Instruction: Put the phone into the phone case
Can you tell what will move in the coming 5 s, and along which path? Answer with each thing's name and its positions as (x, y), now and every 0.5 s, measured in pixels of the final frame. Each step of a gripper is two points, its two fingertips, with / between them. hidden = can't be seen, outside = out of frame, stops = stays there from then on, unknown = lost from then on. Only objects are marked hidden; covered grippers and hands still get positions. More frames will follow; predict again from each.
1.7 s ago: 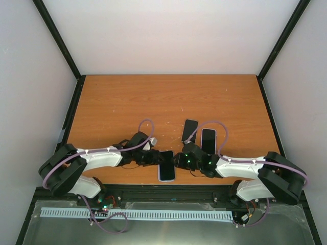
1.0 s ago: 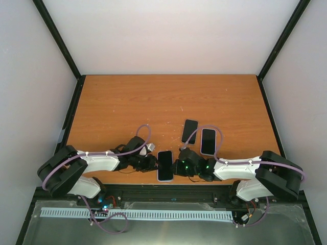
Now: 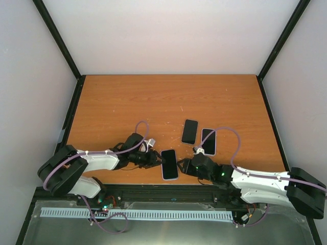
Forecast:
black smartphone: (169, 164) (169, 164) (166, 164) (164, 162) (162, 161) (161, 161) (161, 161) (160, 160) (158, 160) stops
lavender phone case: (169, 165) (169, 165) (166, 164) (164, 163) (162, 162) (161, 161) (161, 161) (160, 160) (158, 161) stops
robot's left gripper: (160, 163)/(165, 161) (156, 161)/(161, 158) (156, 165)/(160, 163) (156, 166)/(160, 163) (154, 166)/(159, 163) (152, 164)/(157, 162) (153, 162)/(157, 161) stops
robot's right gripper: (178, 163)/(184, 164) (172, 163)/(184, 165) (161, 162)/(173, 164) (160, 157)/(170, 161) (155, 153)/(162, 157) (156, 157)/(164, 160) (163, 155)/(175, 158) (156, 155)/(167, 158) (157, 156)/(164, 160) (154, 155)/(159, 159) (158, 159)/(159, 161)

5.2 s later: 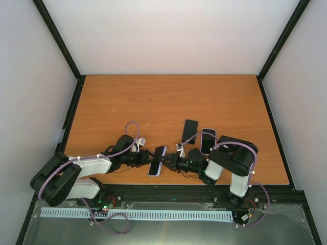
black smartphone: (157, 161) (158, 162) (159, 161) (160, 156) (159, 150) (161, 149) (162, 145) (163, 145) (163, 151) (162, 156) (162, 157)
lavender phone case: (157, 161) (159, 162) (159, 161) (160, 156) (159, 150) (161, 149) (162, 145) (163, 145) (163, 151) (162, 156) (162, 157)
robot's left gripper: (151, 161)/(157, 159) (151, 161)/(157, 159) (151, 161)/(157, 159) (153, 153)/(159, 151) (156, 151)/(157, 151) (158, 150)/(158, 150) (159, 145)/(160, 145) (160, 144)/(160, 144) (160, 151)/(160, 152) (159, 156)/(159, 157) (160, 156)/(160, 157)
robot's right gripper: (158, 159)/(159, 161) (160, 159)/(162, 162) (162, 160)/(163, 160) (164, 153)/(165, 153) (164, 149)/(164, 149) (165, 150)/(168, 150) (165, 157)/(166, 157) (167, 156)/(168, 156) (169, 145)/(175, 145) (169, 142)/(172, 142) (171, 142)/(172, 142)

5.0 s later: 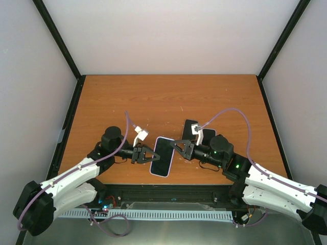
black smartphone: (162, 157) (162, 158) (163, 163) (163, 165) (165, 161) (163, 150) (160, 141) (160, 139) (162, 140) stops
lavender phone case: (162, 157) (162, 158) (163, 163) (163, 165) (165, 161) (163, 150) (160, 141) (160, 139) (162, 140) stops
robot's left gripper: (160, 156)/(160, 157) (159, 156)/(159, 157) (160, 146)/(160, 148) (161, 144)/(161, 145) (154, 134)/(161, 140) (144, 131)/(155, 136) (142, 135)/(154, 138) (142, 135)/(154, 138) (142, 135)/(154, 137) (136, 128)/(151, 128) (128, 112)/(144, 111)
robot's right gripper: (171, 142)/(172, 142) (165, 145)/(166, 145) (166, 152)/(166, 151) (166, 153)/(166, 153) (168, 152)/(169, 152) (163, 135)/(164, 135) (160, 132)/(162, 133) (160, 130)/(162, 130) (164, 129)/(170, 130) (170, 117)/(185, 119) (197, 119)/(214, 121)

